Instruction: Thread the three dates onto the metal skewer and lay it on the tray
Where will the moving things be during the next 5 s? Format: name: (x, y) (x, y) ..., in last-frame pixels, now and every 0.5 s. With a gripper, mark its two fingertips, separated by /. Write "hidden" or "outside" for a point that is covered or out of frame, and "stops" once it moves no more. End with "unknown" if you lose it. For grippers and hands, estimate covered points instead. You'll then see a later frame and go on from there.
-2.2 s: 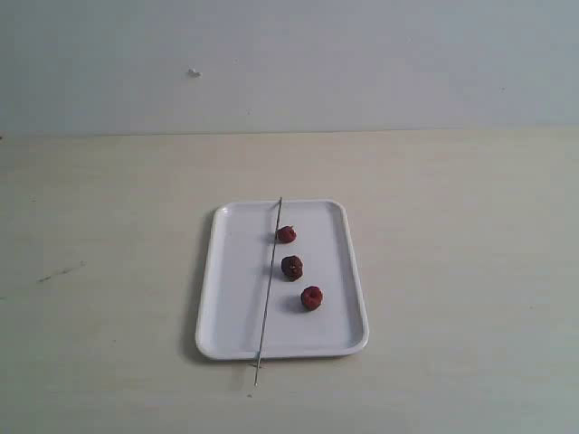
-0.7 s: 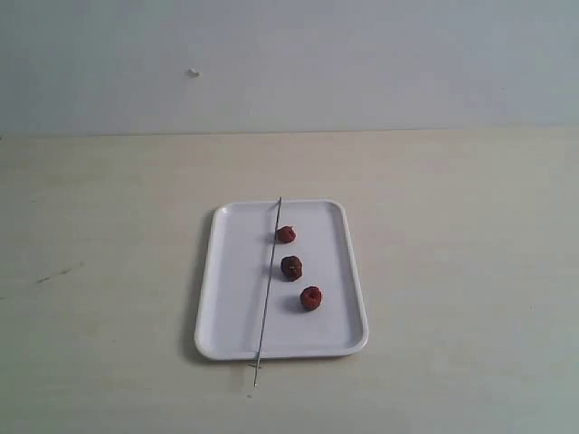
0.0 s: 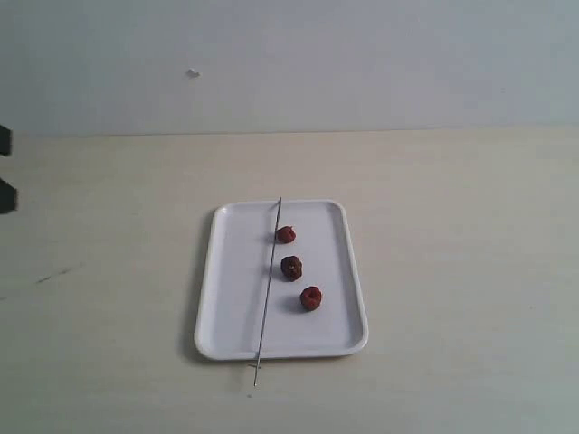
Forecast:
thin metal skewer: (268, 290) (268, 290) (268, 290) (268, 290) (268, 290) (268, 290) (268, 290) (265, 290) (238, 239) (197, 225) (164, 252)
small red date: (286, 234) hidden (286, 234) (286, 234) (286, 234) (286, 234) (286, 234) (315, 240) (334, 241) stops
robot's left gripper: (13, 198)/(14, 198) (201, 277)/(201, 277) (264, 298)/(272, 300) (246, 300)/(280, 306) (249, 314)/(282, 320) (250, 313)/(284, 318) (251, 316)/(285, 321) (264, 321)/(266, 321) (228, 244)/(230, 244) (164, 276)/(166, 277) (150, 280)/(152, 281)

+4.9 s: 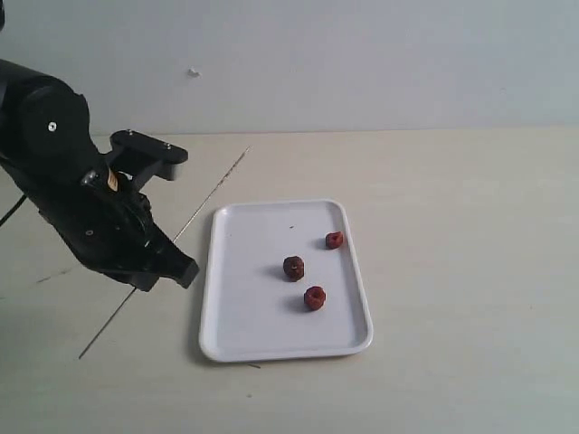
thin metal skewer: (165, 252) (159, 249) (154, 246) (152, 245) (145, 247) stops
white rectangular tray: (284, 279) (284, 279) (284, 279) (284, 279) (284, 279) (284, 279) (285, 279) (287, 279) (296, 277) (301, 276) (302, 276)
small red date: (334, 240) (334, 240) (334, 240) (334, 240) (334, 240) (334, 240) (335, 241) (336, 242) (349, 243) (359, 245) (363, 247)
dark brown date: (294, 268) (294, 268) (294, 268) (294, 268) (294, 268) (294, 268) (295, 268) (297, 268) (307, 266) (312, 266) (313, 266)
round red date: (315, 297) (315, 297) (315, 297) (315, 297) (315, 297) (315, 297) (315, 297) (317, 297) (324, 297) stops
robot's left gripper: (151, 282)/(154, 283) (146, 259)/(148, 261) (137, 270)/(139, 271) (134, 272)/(136, 274) (123, 275)/(125, 276) stops
robot's right gripper: outside outside outside (494, 137)/(494, 137) (347, 222)/(365, 210) (329, 244)/(351, 229) (324, 249)/(349, 230) (316, 255)/(340, 237) (329, 260)/(352, 239) (340, 263)/(356, 238) (353, 269)/(362, 241)

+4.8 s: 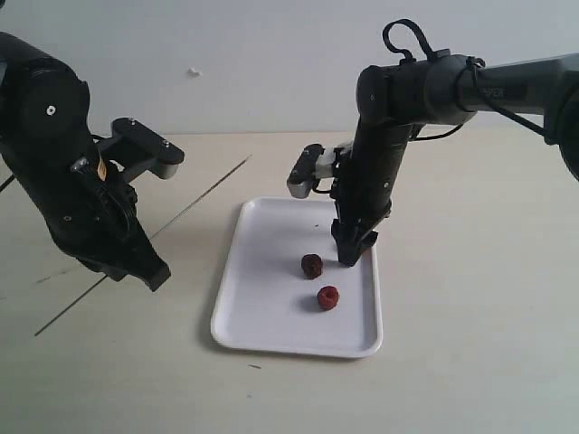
thin metal skewer: (143, 246) (144, 244) (145, 243) (146, 242) (147, 239) (163, 219) (184, 207) (185, 203) (187, 197) (202, 189) (209, 185)
small red date: (363, 247) hidden hidden hidden hidden hidden (331, 148) (317, 135) (304, 120) (321, 114) (327, 111)
robot's left gripper: (124, 272)/(126, 273) (124, 271)/(126, 273) (127, 269)/(128, 270) (128, 268)/(130, 269) (128, 268)/(129, 269) (138, 253)/(139, 254) (167, 243)/(168, 245) (143, 227)/(145, 228) (155, 223)/(157, 225) (176, 217)/(177, 218) (177, 216)/(178, 218)
robot's right gripper: (345, 265)/(355, 237) (353, 268)/(362, 241) (354, 264)/(361, 245) (354, 262)/(361, 247) (355, 262)/(363, 248) (346, 205)/(358, 195) (330, 161)/(343, 159) (301, 134)/(313, 137) (286, 116)/(298, 121) (316, 108)/(327, 113) (310, 107)/(321, 113)

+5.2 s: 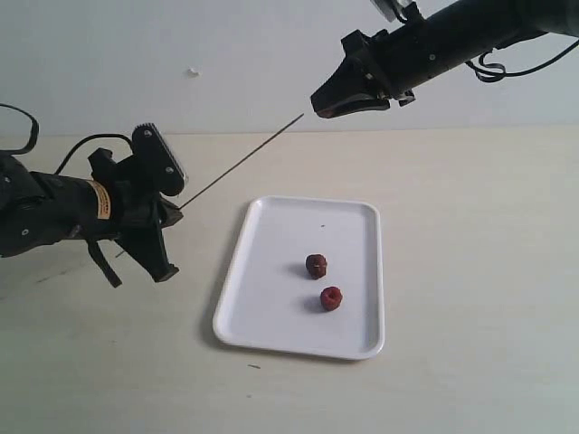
thin metal skewer: (209, 185) (220, 186) (220, 187) (220, 187) (221, 187) (222, 186) (225, 184) (223, 179) (214, 171) (214, 168) (219, 158)
small red date: (326, 110) (326, 110) (327, 111) (327, 113) (325, 113) (327, 115) (334, 113) (340, 109) (335, 103) (331, 86) (326, 85)
robot's left gripper: (178, 216)/(179, 218) (186, 217)/(187, 218) (186, 217)/(187, 218) (186, 216)/(187, 218) (186, 216)/(187, 218) (188, 215)/(189, 217) (192, 213)/(193, 215) (196, 209)/(197, 211) (182, 200)/(183, 202) (182, 194)/(183, 196) (185, 182)/(186, 184)
robot's right gripper: (310, 107)/(321, 113) (310, 107)/(321, 114) (310, 105)/(321, 112) (306, 106)/(318, 113) (311, 112)/(324, 117) (311, 113)/(324, 117) (312, 113)/(325, 117) (325, 106)/(337, 111) (319, 98)/(331, 104) (314, 81)/(327, 87) (310, 80)/(324, 86)

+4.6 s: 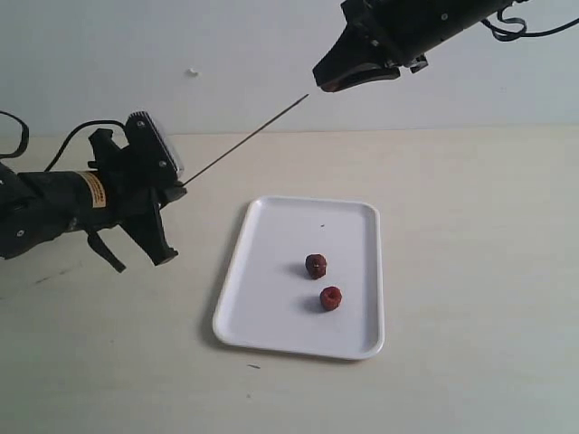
thin metal skewer: (214, 164) (220, 156) (229, 152) (238, 148) (237, 135) (233, 118) (194, 80) (192, 83) (198, 99) (186, 102) (136, 132)
small red date: (329, 84) (325, 86) (325, 86) (323, 87) hidden hidden (221, 3) (207, 0) (231, 38) (218, 37) (188, 83)
robot's left gripper: (182, 190)/(183, 192) (185, 182)/(186, 184) (195, 183)/(196, 185) (206, 180)/(207, 182) (210, 167)/(211, 169) (202, 155)/(203, 156) (184, 132)/(185, 133) (192, 125)/(194, 126) (182, 145)/(183, 146) (178, 152)/(180, 153) (104, 167)/(105, 169)
robot's right gripper: (313, 79)/(326, 85) (309, 81)/(322, 87) (309, 81)/(322, 87) (308, 82)/(321, 89) (285, 86)/(307, 95) (282, 75)/(319, 87) (295, 47)/(332, 53) (299, 52)/(336, 57) (329, 79)/(366, 74) (320, 115)/(356, 107) (298, 236)/(333, 207)

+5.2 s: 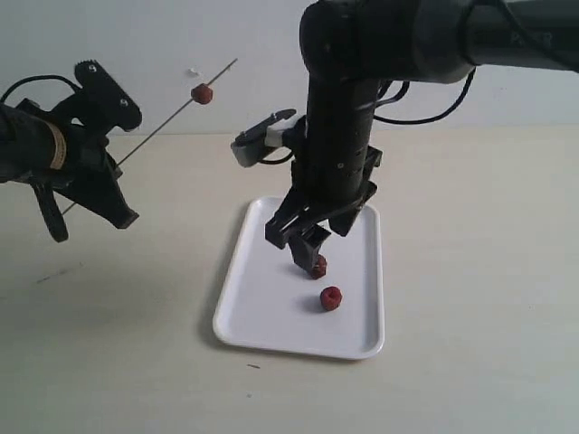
thin metal skewer: (145, 141) (148, 149) (148, 149) (147, 149) (147, 149) (147, 149) (148, 149) (149, 148) (149, 149) (194, 150) (226, 167)
small red date: (202, 94) (210, 102) (209, 103) (209, 102) (207, 100) (207, 100) (207, 100) (208, 100) (209, 101) (250, 107) (282, 132)
robot's left gripper: (117, 174)/(118, 176) (114, 181)/(116, 183) (116, 181)/(118, 183) (119, 179)/(120, 181) (120, 181)/(121, 182) (120, 181)/(121, 182) (121, 180)/(122, 182) (121, 180)/(122, 182) (121, 180)/(122, 182) (155, 173)/(156, 174) (186, 198)/(186, 200)
robot's right gripper: (304, 267)/(339, 235) (312, 302)/(347, 269) (298, 306)/(335, 276) (310, 329)/(347, 298) (305, 324)/(343, 295) (306, 322)/(343, 292) (316, 324)/(342, 303) (320, 321)/(338, 307) (339, 304)/(357, 290) (351, 205)/(368, 203) (373, 146)/(385, 152)

